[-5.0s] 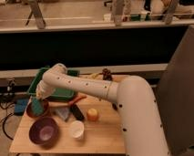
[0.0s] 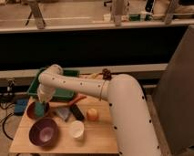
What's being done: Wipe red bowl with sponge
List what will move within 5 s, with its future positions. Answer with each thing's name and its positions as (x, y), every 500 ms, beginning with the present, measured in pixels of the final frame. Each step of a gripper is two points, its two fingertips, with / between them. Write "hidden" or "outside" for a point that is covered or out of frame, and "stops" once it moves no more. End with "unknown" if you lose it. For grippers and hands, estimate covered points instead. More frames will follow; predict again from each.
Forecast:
teal sponge: (40, 109) (40, 109) (40, 110) (39, 109) (34, 109) (32, 111) (33, 112) (34, 110) (32, 108) (29, 108) (27, 112)
red bowl: (38, 110) (38, 110) (38, 111) (39, 111) (38, 110) (36, 112) (34, 113) stops
robot's right gripper: (42, 102)/(41, 103) (42, 103)/(41, 103) (44, 103)/(42, 103) (39, 102)/(38, 102) (35, 101)/(34, 101) (31, 104)/(29, 105) (33, 105)/(32, 105) (36, 101)/(35, 101) (32, 99)/(31, 99) (29, 100)/(28, 100) (26, 104)/(25, 104)

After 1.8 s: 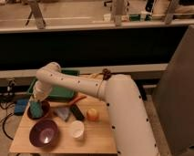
teal sponge: (36, 109) (32, 110) (31, 113) (35, 110) (33, 109) (30, 108) (28, 110) (30, 112) (36, 109) (37, 105) (33, 106)
red bowl: (39, 110) (37, 111) (34, 113) stops
robot's right gripper: (37, 101)/(36, 101) (32, 103)/(31, 103) (31, 106)/(29, 106) (36, 102)/(35, 103) (35, 99)/(33, 100) (30, 99)/(29, 99) (27, 102)/(26, 103) (30, 104)/(29, 105) (38, 101)/(37, 102) (37, 98)/(36, 98) (32, 98)/(31, 98)

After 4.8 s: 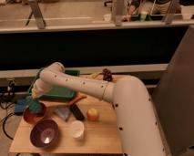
teal sponge: (34, 104) (31, 108) (29, 111) (32, 110) (38, 106) (34, 105) (30, 108) (29, 111) (35, 111) (37, 107) (35, 108)
robot's right gripper: (34, 97)/(33, 98) (31, 99)/(29, 100) (28, 104)/(27, 104) (33, 104)/(32, 105) (38, 99)/(37, 99) (34, 97)/(32, 98) (29, 100)/(28, 101) (27, 105)/(26, 105) (35, 105)/(34, 105) (39, 99)/(37, 100) (32, 98)/(31, 98)

